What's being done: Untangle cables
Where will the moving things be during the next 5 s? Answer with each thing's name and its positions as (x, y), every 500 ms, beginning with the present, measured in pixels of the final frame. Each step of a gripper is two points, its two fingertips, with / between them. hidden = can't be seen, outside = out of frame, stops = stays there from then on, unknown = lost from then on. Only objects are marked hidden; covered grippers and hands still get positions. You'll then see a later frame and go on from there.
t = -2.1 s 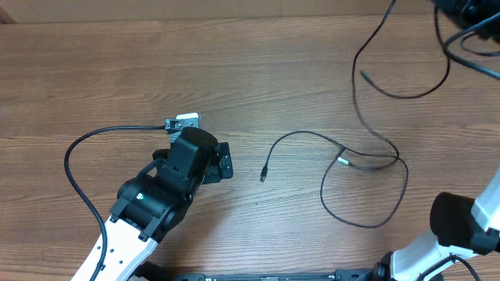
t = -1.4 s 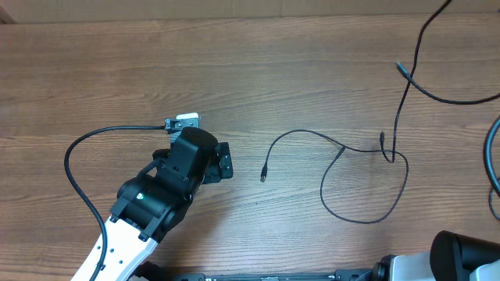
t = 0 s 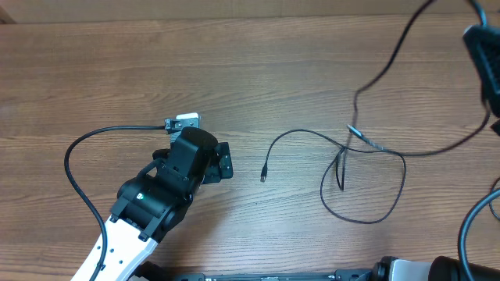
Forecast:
black cable with silver plug: (410, 98) (417, 91) (478, 99) (486, 105) (488, 107) stops
robot's right gripper: (475, 31)/(475, 31) outside outside outside outside outside (498, 80)/outside (418, 84)/(449, 102) (384, 130)/(420, 145) (359, 149)/(390, 147) (359, 149)/(387, 143)

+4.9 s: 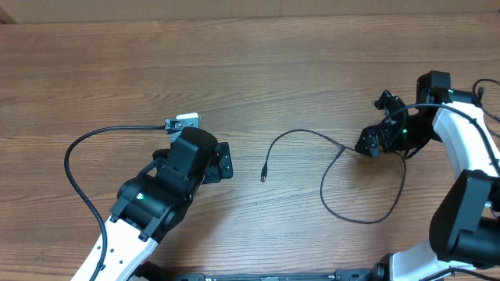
thin black USB cable: (343, 172) (343, 175) (341, 176) (349, 158) (372, 112) (396, 65) (432, 25) (473, 63) (468, 53) (461, 78) (459, 105)
robot's right gripper: (359, 148)/(389, 142) (363, 163)/(378, 161) (350, 171)/(369, 166) (340, 167)/(340, 167) (343, 110)/(343, 110) outside outside outside outside outside (476, 28)/outside

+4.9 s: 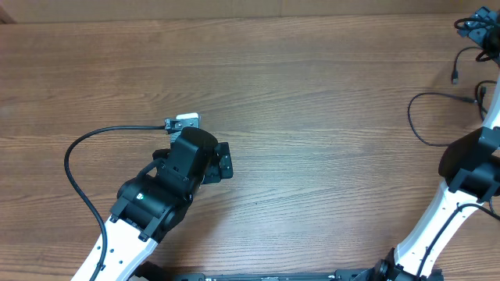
robot's left gripper: (180, 153)/(223, 148) (180, 153)/(223, 148) (180, 153)/(223, 148) (180, 153)/(223, 148) (180, 153)/(223, 148) (180, 153)/(223, 148) (180, 154)/(223, 149) (167, 152)/(210, 146) (175, 138)/(215, 147) (149, 149)/(189, 151) (122, 170)/(160, 161)
robot's right gripper: (475, 30)/outside (476, 16)/outside (404, 34)/(440, 61) (336, 102)/(378, 109) (340, 137)/(383, 145) (339, 131)/(381, 139) (338, 125)/(379, 133) stops

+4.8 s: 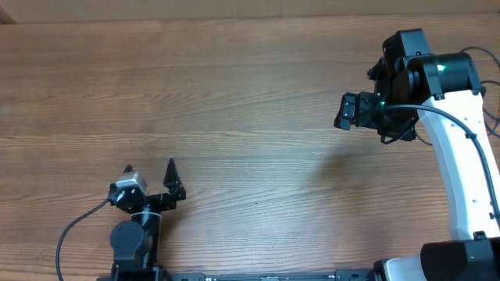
robot's left gripper: (132, 166)/(171, 160) (121, 169)/(160, 161) stops
robot's right gripper: (338, 125)/(380, 133) (338, 125)/(380, 133) (338, 125)/(380, 133) (338, 125)/(380, 133) (338, 125)/(380, 133) (342, 126)/(385, 133) (347, 65)/(391, 66) (345, 90)/(387, 77) (348, 143)/(388, 128) (347, 156)/(384, 147) (347, 163)/(388, 153)

